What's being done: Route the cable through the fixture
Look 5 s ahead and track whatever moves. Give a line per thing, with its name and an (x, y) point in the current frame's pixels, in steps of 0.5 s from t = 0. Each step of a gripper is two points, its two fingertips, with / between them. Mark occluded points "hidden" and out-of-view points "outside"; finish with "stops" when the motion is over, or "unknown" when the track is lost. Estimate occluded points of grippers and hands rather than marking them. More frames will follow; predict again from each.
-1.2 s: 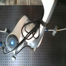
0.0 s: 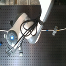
white cable with colored tape marks: (31, 32) (31, 32) (31, 32) (30, 32) stops
robot's right gripper: (23, 34)/(23, 34) (24, 32)/(24, 31) (23, 29)/(23, 28) (22, 27)/(22, 27) (21, 27)/(21, 26) (21, 26)/(21, 26) (20, 25)/(20, 25) (21, 26)/(21, 26) (23, 26)/(23, 26) (22, 26)/(23, 25) (23, 24)/(23, 23)

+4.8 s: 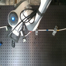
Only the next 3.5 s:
white cable with colored tape marks: (30, 32) (30, 31) (29, 31) (29, 31) (29, 31) (29, 30) (28, 31) (29, 31)
robot's right gripper: (23, 25)/(23, 24) (22, 23)/(22, 22) (22, 23)/(22, 22) (22, 22)/(22, 21) (21, 21)/(22, 20) (19, 19)/(19, 19) (19, 21)/(19, 21) (20, 23)/(20, 23)

